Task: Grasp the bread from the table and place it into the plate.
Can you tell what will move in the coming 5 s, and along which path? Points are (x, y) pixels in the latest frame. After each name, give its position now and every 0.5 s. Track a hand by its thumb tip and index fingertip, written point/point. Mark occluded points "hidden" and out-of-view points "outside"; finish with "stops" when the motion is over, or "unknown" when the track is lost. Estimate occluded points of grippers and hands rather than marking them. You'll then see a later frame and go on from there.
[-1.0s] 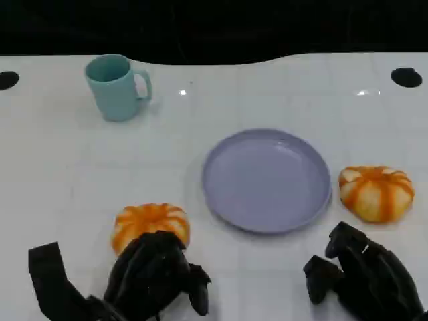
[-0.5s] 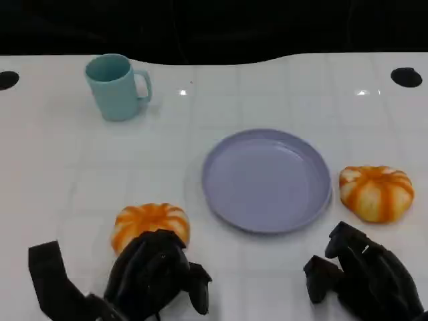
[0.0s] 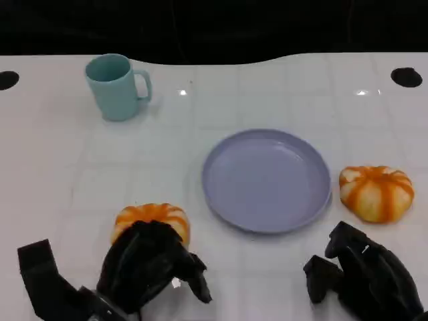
round orange-striped bread: (150, 235) (150, 235) (150, 235) (150, 235) (150, 235) (151, 230) (149, 226) (151, 220) (173, 192) (196, 163) (246, 149)
hand on the left: (208, 302)/(184, 249) (179, 263)/(212, 217) (168, 282)/(195, 191) (161, 283)/(186, 202) (154, 284)/(177, 214) (157, 270)/(175, 211) (160, 248)/(170, 211) (163, 237)/(171, 210) (181, 206)/(190, 181) (198, 175)/(208, 152) (252, 159)/(257, 135)

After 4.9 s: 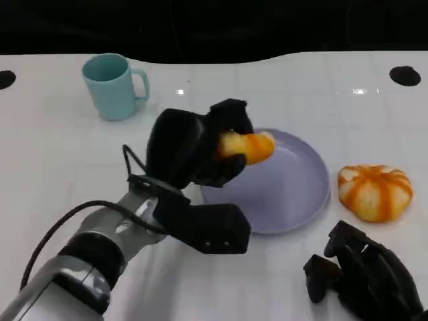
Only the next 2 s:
round orange-striped bread: (240, 148) (270, 149) (274, 199) stops
hand on the left: (245, 158)/(251, 135) (282, 161)/(281, 137) (248, 159)/(274, 134) (239, 195)/(252, 166) (230, 231)/(231, 198)

